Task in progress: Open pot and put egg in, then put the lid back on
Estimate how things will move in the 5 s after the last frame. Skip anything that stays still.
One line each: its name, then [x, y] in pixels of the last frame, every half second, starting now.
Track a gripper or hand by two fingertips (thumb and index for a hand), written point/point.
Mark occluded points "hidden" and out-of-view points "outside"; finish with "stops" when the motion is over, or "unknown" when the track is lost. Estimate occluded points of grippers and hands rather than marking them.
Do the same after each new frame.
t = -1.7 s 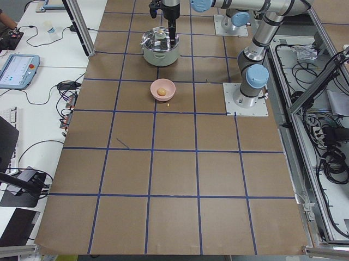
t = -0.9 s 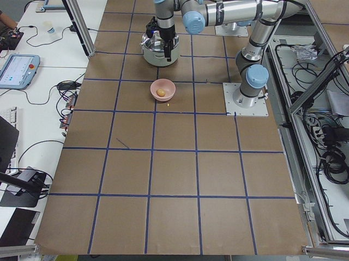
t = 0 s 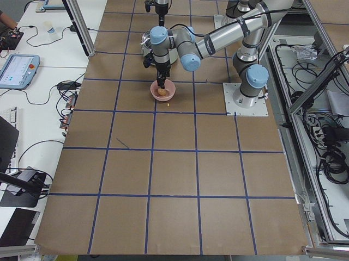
glass pot lid: [160, 39] [160, 39] [160, 39] [159, 39] [159, 39] [162, 23] [167, 1] hidden hidden hidden hidden
robot's left gripper: [164, 88]/[168, 77] [161, 93]/[167, 83] [160, 95]/[167, 85] [160, 95]/[167, 85] [161, 95]/[167, 85] [161, 94]/[166, 84] [160, 94]/[165, 84] [159, 95]/[164, 85] stops
robot's right gripper: [162, 35]/[162, 27] [162, 37]/[163, 29] [161, 38]/[162, 31] [160, 39]/[161, 32] [160, 39]/[161, 34] [161, 24]/[162, 20] outside outside stops

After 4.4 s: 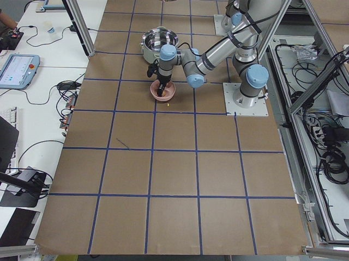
brown egg: [162, 93] [162, 93] [162, 93] [162, 93] [162, 94] [162, 93] [160, 83] [159, 71] [158, 59] [159, 46] [161, 44]
human hand: [16, 30]/[17, 33] [16, 30]/[17, 33] [16, 30]/[17, 33] [16, 30]/[17, 33] [16, 30]/[17, 33] [16, 30]/[17, 33] [19, 28]/[22, 29] [21, 25]/[26, 23] [23, 23]/[30, 20] outside outside
robot's left gripper: [161, 96]/[164, 86] [159, 96]/[163, 87] [159, 97]/[163, 87] [160, 96]/[162, 90] [160, 96]/[162, 90] [159, 95]/[161, 90] [158, 92]/[160, 87] [157, 80]/[159, 75] [155, 61]/[156, 55] [157, 48]/[158, 43] [158, 46]/[159, 41]

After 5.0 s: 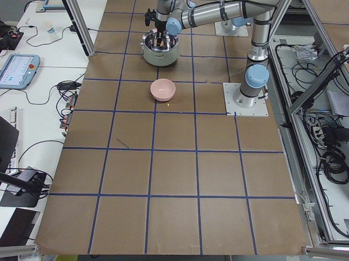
glass pot lid: hidden hidden hidden hidden hidden [158, 4] [155, 17] [154, 28] [156, 34] [157, 39] [158, 39]
robot's left gripper: [158, 46]/[159, 41] [158, 49]/[158, 44] [159, 51]/[159, 46] [158, 49]/[158, 43] [156, 46]/[156, 39] [161, 48]/[161, 41] [170, 43]/[170, 34] [172, 45]/[171, 35] [168, 41]/[168, 31] [168, 43]/[169, 33] [170, 45]/[170, 34]
robot's right gripper: outside outside outside outside outside [160, 1]/outside [155, 15]/[155, 10] [156, 29]/[156, 24] [158, 36]/[158, 31] stops

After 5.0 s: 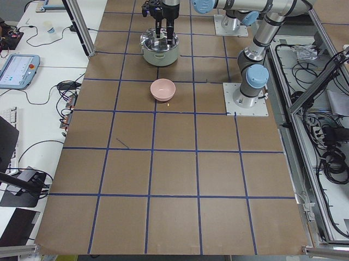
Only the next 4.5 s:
robot's right gripper: [159, 38]/[159, 33] [161, 37]/[161, 33] [161, 37]/[162, 33] [160, 38]/[161, 33] [160, 38]/[160, 33] [159, 38]/[160, 33] [160, 38]/[160, 32] [158, 28]/[160, 19] outside outside

